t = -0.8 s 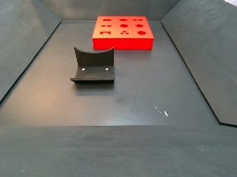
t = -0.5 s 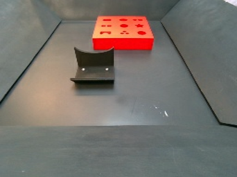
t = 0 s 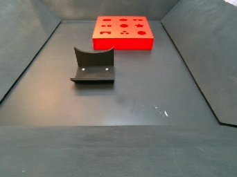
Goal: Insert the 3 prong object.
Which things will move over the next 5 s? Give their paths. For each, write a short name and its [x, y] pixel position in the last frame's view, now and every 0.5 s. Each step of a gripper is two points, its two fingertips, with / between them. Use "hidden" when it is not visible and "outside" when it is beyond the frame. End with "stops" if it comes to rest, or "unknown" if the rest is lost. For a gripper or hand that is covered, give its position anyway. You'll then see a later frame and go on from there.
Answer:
brown three-prong peg: hidden hidden hidden [120, 0] [119, 4] [120, 8] [120, 9] [121, 11] [123, 13] [125, 15] [126, 16]
robot gripper: outside outside outside outside outside outside outside [114, 5]/[121, 4] [116, 9]/[123, 7] [118, 12]/[125, 10] [119, 13]/[126, 11]

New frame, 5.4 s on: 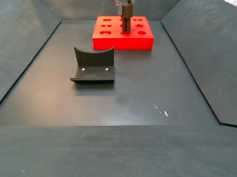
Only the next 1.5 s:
brown three-prong peg: [127, 16] [126, 17] [125, 19] [124, 24]
robot gripper: [120, 14]/[127, 11] [119, 14]/[126, 12] [118, 19]/[125, 17] [118, 26]/[124, 23]

